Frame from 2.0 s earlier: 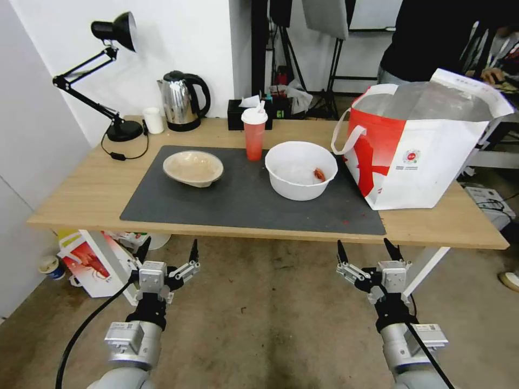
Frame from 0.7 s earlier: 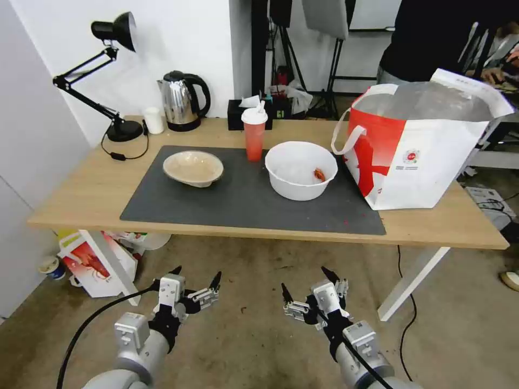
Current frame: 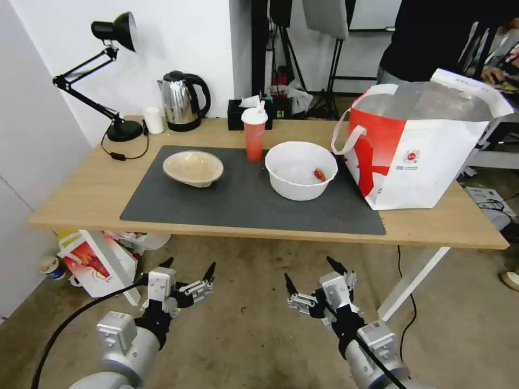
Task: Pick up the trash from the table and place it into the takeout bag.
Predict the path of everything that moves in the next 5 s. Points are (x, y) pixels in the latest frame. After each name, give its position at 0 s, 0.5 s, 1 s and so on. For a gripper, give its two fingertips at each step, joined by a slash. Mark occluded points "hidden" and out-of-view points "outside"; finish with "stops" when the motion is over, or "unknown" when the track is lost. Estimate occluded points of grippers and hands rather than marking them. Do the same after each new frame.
robot's left gripper: (175, 261)/(214, 266) (172, 251)/(213, 255) (172, 247)/(213, 249) (172, 244)/(211, 245) (156, 242)/(200, 246) (154, 241)/(198, 245) (157, 242)/(201, 245) stops
robot's right gripper: (326, 259)/(285, 275) (330, 256)/(288, 271) (332, 255)/(290, 271) (334, 248)/(291, 261) (339, 241)/(295, 255) (340, 226)/(295, 240) (360, 203)/(315, 216) (366, 147)/(322, 161) (334, 110)/(299, 120) (289, 106)/(257, 118) (273, 129)/(243, 145)

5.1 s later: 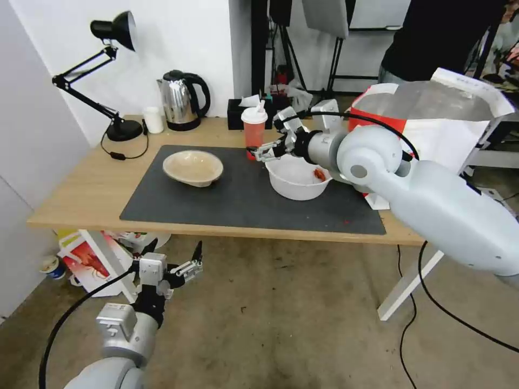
robot's right gripper: (276, 130)/(246, 147) (292, 127)/(263, 144) (296, 132)/(267, 149) (292, 146)/(264, 161) (290, 155)/(263, 171) (291, 161)/(264, 177) (293, 166)/(267, 182) (293, 168)/(267, 183) (293, 169)/(267, 184) (293, 171)/(268, 185) (290, 174)/(271, 185)

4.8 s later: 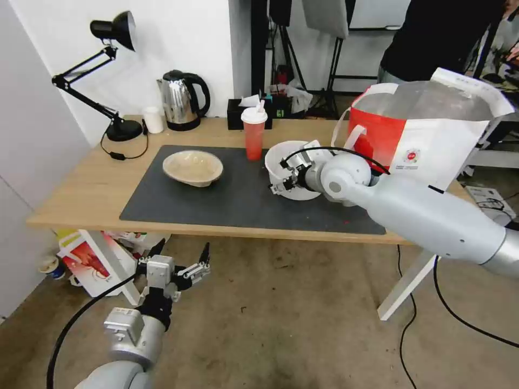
white plastic bowl: (301, 170) (304, 171) (307, 172) (305, 162) (302, 135) (293, 108) (280, 88) (270, 67) (290, 49) (339, 49) (377, 66)
robot's left gripper: (166, 241)/(208, 245) (165, 240)/(207, 243) (164, 239)/(207, 242) (163, 239)/(205, 242) (162, 239)/(205, 242) (161, 237)/(205, 241) stops
robot's right gripper: (291, 173)/(269, 186) (285, 177)/(276, 183) (280, 181)/(280, 181) (274, 171)/(274, 171) (270, 138)/(270, 138) (264, 112)/(264, 112) (242, 88)/(242, 88) (228, 67)/(228, 67) (247, 48)/(247, 48) (301, 45)/(301, 45) (340, 62)/(340, 62)

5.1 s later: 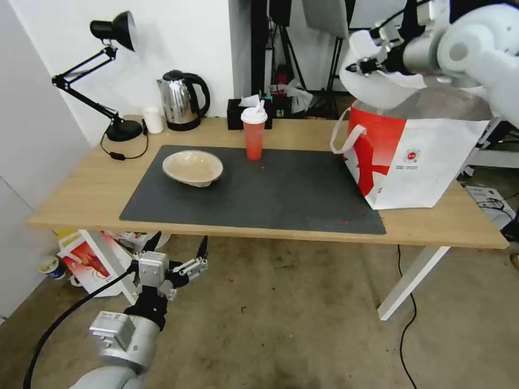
white plastic bowl: (384, 70) (400, 85) (407, 98) (407, 100) (403, 103) hidden hidden hidden hidden hidden hidden
robot's right gripper: (345, 65)/(345, 65) (368, 82)/(368, 82) (376, 95)/(376, 95) (375, 100)/(375, 100) (371, 99)/(371, 99) (371, 97)/(364, 98) (383, 96)/(359, 99) (393, 57)/(359, 61) (390, 27)/(345, 38) (329, 134)/(289, 149) (309, 161)/(270, 176)

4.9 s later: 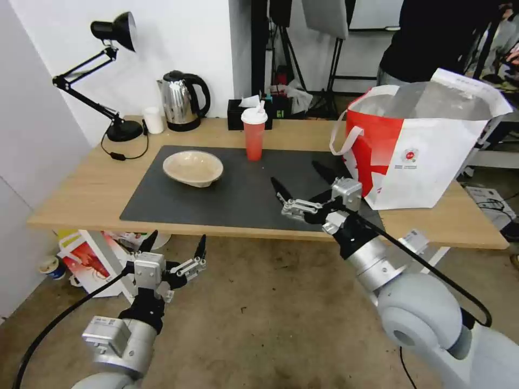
robot's right gripper: (312, 163)/(272, 178) (299, 148)/(262, 159) (290, 136)/(255, 142) (277, 126)/(244, 131) (270, 128)/(238, 132) (280, 127)/(248, 133) (290, 132)/(258, 137) (287, 129)/(257, 131) (282, 133)/(253, 134) (269, 131)/(241, 133) (268, 123)/(241, 126)

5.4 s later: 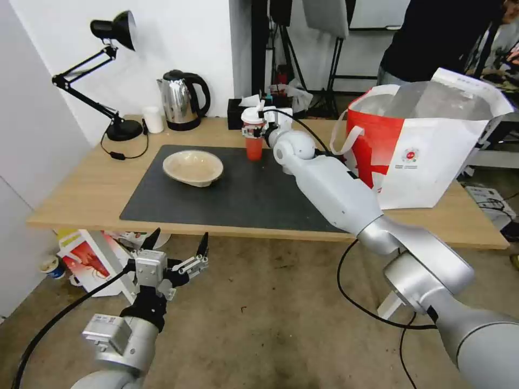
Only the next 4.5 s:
red cup with white lid: (255, 134) (254, 134) (254, 134) (253, 133) (254, 133) (266, 104) (285, 61) (330, 36) (399, 57) (424, 95)
robot's right gripper: (271, 123)/(243, 126) (264, 122)/(237, 125) (265, 122)/(239, 125) (267, 126)/(242, 130) (259, 130)/(246, 131) (266, 109)/(261, 110) (280, 58)/(278, 58) (323, 33)/(320, 33) (395, 51)/(392, 51) (431, 90)/(427, 90)

